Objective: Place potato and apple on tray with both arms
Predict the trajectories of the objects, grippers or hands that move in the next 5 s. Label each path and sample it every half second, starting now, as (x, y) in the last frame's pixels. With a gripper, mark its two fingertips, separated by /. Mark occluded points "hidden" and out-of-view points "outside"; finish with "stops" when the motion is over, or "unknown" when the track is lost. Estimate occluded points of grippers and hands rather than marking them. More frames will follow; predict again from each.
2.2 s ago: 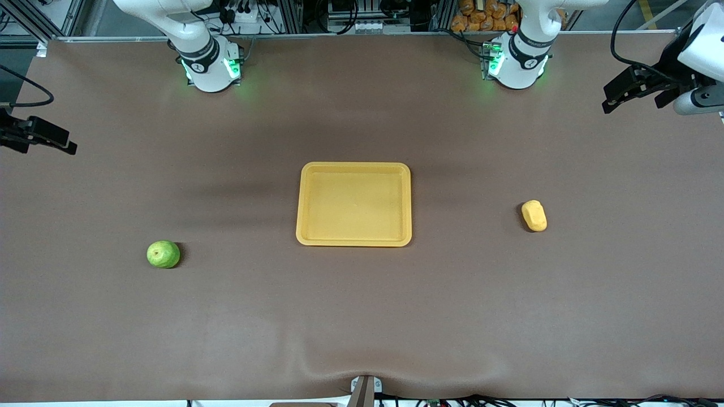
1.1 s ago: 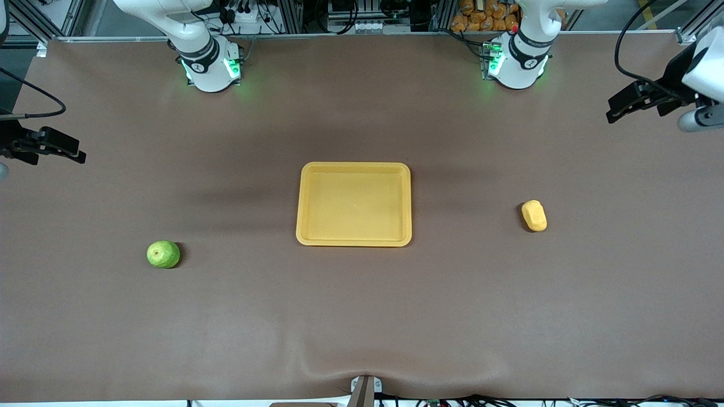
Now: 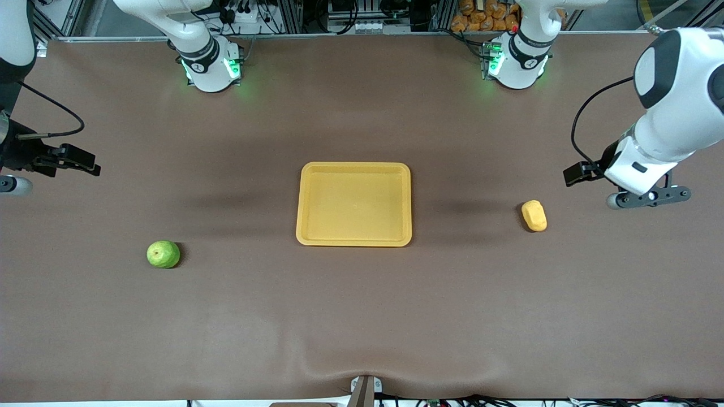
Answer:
green apple: (163, 254) (163, 254) (163, 254) (163, 254) (163, 254) (163, 254) (163, 254) (163, 254) (165, 252) (162, 257) (149, 278)
yellow potato: (534, 215) (534, 215) (534, 215) (534, 215) (534, 215) (534, 215) (534, 215) (528, 218) (518, 220) (494, 218) hidden
robot's left gripper: (573, 185)/(614, 179) (558, 198)/(595, 193) (551, 210)/(584, 204) (539, 218)/(569, 212) (531, 219)/(560, 213) (528, 218)/(555, 213) (529, 220)/(549, 216) (526, 222)/(541, 220) (515, 224)/(531, 224) (489, 220)/(505, 222) (434, 212)/(450, 215)
robot's right gripper: (57, 172)/(97, 172) (69, 181)/(108, 180) (80, 192)/(118, 191) (96, 208)/(132, 206) (111, 229)/(146, 222) (125, 244)/(156, 230) (131, 259)/(159, 238) (145, 263)/(166, 238) (156, 264)/(174, 238) (156, 270)/(173, 245) (140, 293)/(159, 267)

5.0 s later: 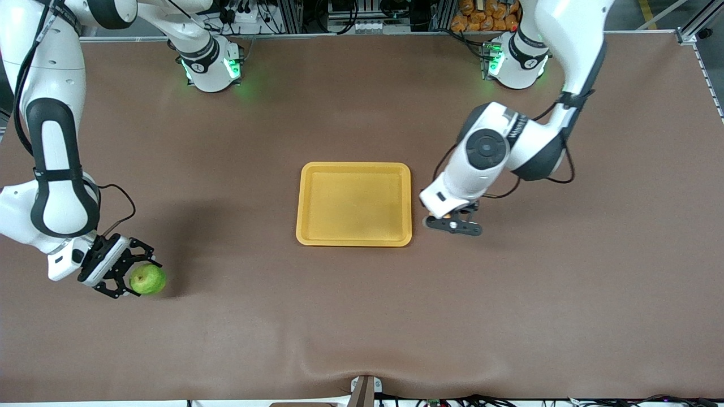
green apple: (148, 279) (171, 278) (220, 250) (256, 223) (283, 209) (310, 196) (318, 194) stops
robot's left gripper: (432, 212)/(448, 215) (392, 210)/(408, 210) (386, 208)/(401, 207) (385, 207)/(400, 207) (386, 207)/(401, 207) (381, 208)/(407, 206) (397, 220)/(430, 215) (446, 217)/(484, 208) (494, 207)/(537, 200) (555, 190)/(602, 184) (585, 164)/(635, 160)
robot's right gripper: (140, 293)/(159, 267) (165, 294)/(182, 264) (225, 266)/(236, 236) (252, 237)/(260, 209) (281, 224)/(289, 197) (307, 210)/(315, 185) (317, 205)/(326, 181) (318, 204)/(327, 181) (318, 206)/(330, 181) (318, 208)/(331, 181) (306, 209)/(325, 183)

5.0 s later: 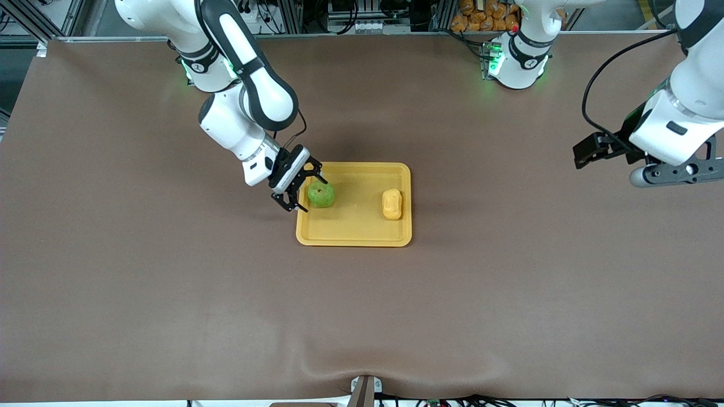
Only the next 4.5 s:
robot's left gripper: (584, 166)/(633, 161) (608, 151)/(660, 148) (612, 134)/(665, 131) (611, 117)/(664, 114) (616, 118)/(669, 113) (612, 117)/(663, 114) (609, 116)/(660, 113) (611, 113)/(662, 110) stops
robot's right gripper: (307, 209)/(325, 183) (293, 210)/(317, 188) (243, 230)/(265, 207) (174, 224)/(196, 198) (106, 190)/(137, 169) (77, 165)/(115, 157) (70, 141)/(108, 141) (55, 144)/(97, 148) stops

